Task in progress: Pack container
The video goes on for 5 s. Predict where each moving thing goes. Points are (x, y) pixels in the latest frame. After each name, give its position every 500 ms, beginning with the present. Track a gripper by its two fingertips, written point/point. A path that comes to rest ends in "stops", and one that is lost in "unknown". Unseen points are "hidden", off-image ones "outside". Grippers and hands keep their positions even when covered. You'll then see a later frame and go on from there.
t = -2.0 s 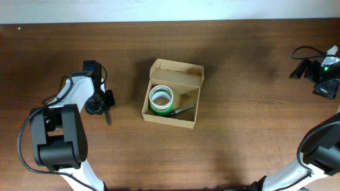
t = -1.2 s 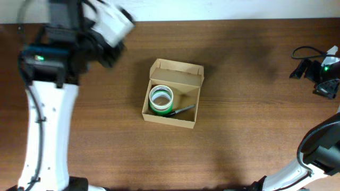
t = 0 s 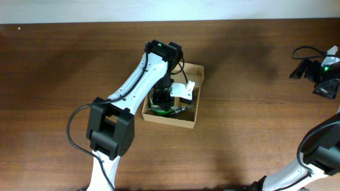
black pen: (167, 108) (173, 112) (176, 115) (177, 117) (177, 117) (178, 117) (178, 115) stops
left gripper: (164, 106)/(164, 110) (168, 111)/(168, 115) (131, 87)/(134, 90) (86, 58)/(91, 59) (84, 58)/(84, 64) (102, 70)/(103, 74) (103, 71)/(105, 74) (130, 80)/(131, 84) (137, 76)/(138, 81) (143, 71)/(143, 76) (143, 65)/(143, 69)
right gripper: (290, 77)/(297, 79) (290, 77)/(297, 79) (290, 73)/(298, 75) (289, 68)/(296, 70) (271, 70)/(276, 73) (214, 85)/(218, 87) (201, 72)/(203, 75) (204, 79)/(206, 81) (201, 76)/(203, 79) (198, 73)/(199, 77) (197, 66)/(198, 70)

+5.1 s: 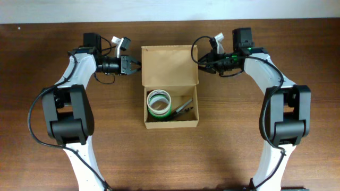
cardboard box with lid: (171, 88) (169, 94) (170, 103) (171, 106) stops
left gripper: (142, 64)/(142, 68) (141, 65)/(140, 68) (141, 80)/(140, 84) (145, 95)/(143, 100) (148, 98)/(146, 104) (149, 96)/(147, 103) (130, 77)/(127, 85) (96, 86)/(95, 97) (88, 115)/(88, 124) (96, 116)/(99, 121) (96, 116)/(99, 121)
right gripper: (198, 63)/(198, 68) (197, 63)/(198, 67) (196, 74)/(198, 78) (197, 87)/(199, 91) (199, 90)/(202, 96) (200, 91)/(203, 97) (219, 73)/(220, 81) (256, 77)/(256, 87) (270, 110)/(270, 120) (259, 132)/(258, 140) (256, 122)/(255, 130)

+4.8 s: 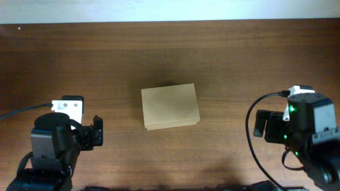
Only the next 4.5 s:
left gripper: (96, 116)/(99, 121) (96, 116)/(99, 121) (96, 116)/(99, 121) (96, 116)/(99, 121) (96, 116)/(99, 121) (87, 115)/(96, 117) (64, 113)/(90, 109) (47, 112)/(86, 103) (57, 117)/(93, 109) (66, 122)/(100, 115)
right gripper: (256, 128)/(255, 136) (256, 113)/(254, 121) (260, 142)/(274, 123) (250, 149)/(261, 131) (248, 151)/(258, 134) stops

